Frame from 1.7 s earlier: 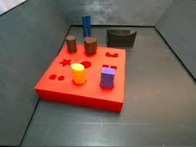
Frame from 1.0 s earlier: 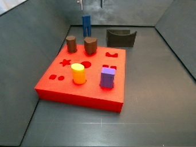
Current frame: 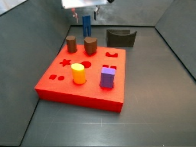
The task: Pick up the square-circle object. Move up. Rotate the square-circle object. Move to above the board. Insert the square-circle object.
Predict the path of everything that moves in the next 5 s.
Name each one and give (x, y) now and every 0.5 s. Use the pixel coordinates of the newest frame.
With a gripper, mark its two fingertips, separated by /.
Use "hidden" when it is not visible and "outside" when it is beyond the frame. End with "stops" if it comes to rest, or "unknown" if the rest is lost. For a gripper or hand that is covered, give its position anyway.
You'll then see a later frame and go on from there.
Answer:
blue square-circle peg: (87, 26) (87, 26) (87, 26) (87, 26) (87, 20) (87, 13) (87, 7) (86, 4) (85, 1) (84, 0) (84, 0)
gripper: (95, 21)/(79, 23) (94, 24)/(79, 27) (90, 25)/(84, 26) (90, 25)/(84, 26) (91, 19)/(84, 21) (91, 12)/(84, 14) (91, 1)/(82, 2) outside outside outside outside

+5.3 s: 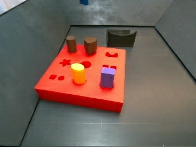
blue square-circle peg: (84, 0) (84, 0) (83, 0) (83, 0) (83, 0) (84, 0) (85, 0) (85, 0) (84, 6) (85, 16) (86, 27)
gripper: outside outside outside outside outside outside outside outside (80, 1)/(90, 2) (81, 17)/(90, 18) (82, 29)/(91, 29)

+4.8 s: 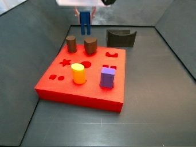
blue square-circle peg: (85, 23) (86, 33) stops
gripper: (82, 24)/(90, 24) (78, 33)/(96, 32) (77, 22)/(96, 22) (76, 17)/(95, 16) (76, 19)/(94, 15) (78, 20)/(92, 14) (82, 20)/(89, 14) (85, 21)/(86, 14) (89, 20)/(83, 14) (92, 20)/(80, 14) (94, 19)/(77, 15)

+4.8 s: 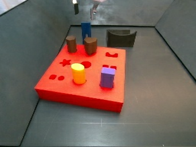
blue square-circle peg: (86, 33) (86, 33) (86, 33) (86, 33) (85, 33) (86, 20) (85, 9) (85, 0) hidden hidden hidden
gripper: (93, 19)/(78, 15) (95, 18)/(76, 16) (95, 17)/(76, 17) (95, 25)/(76, 25) (90, 33)/(82, 33) (91, 20)/(82, 20) (90, 5)/(81, 5) outside outside outside outside

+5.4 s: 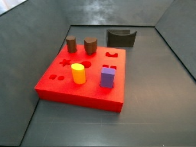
blue square-circle peg: hidden hidden (48, 30) (46, 46) (46, 54) (49, 57) (49, 58) (49, 59) (50, 60) (50, 62) (53, 62)
yellow oval peg: (79, 74) (79, 74) (79, 74) (79, 74) (79, 74) (79, 74) (79, 74) (79, 74) (79, 74) (78, 72) (80, 70)
purple rectangular peg: (107, 78) (107, 78) (107, 78) (107, 78) (107, 78) (107, 78) (107, 78) (107, 78) (107, 78) (107, 75) (109, 71)
brown three-prong peg: (91, 46) (91, 46) (91, 46) (91, 46) (91, 46) (91, 46) (91, 46) (91, 46) (91, 46) (88, 45) (86, 43)
gripper: outside outside (58, 27)/(42, 26) (54, 50)/(39, 50) (54, 57)/(39, 56) (58, 59)/(43, 58) (57, 60)/(43, 59) (54, 61)/(40, 61) (60, 61)/(45, 61) (56, 64)/(42, 63) (60, 64)/(46, 63)

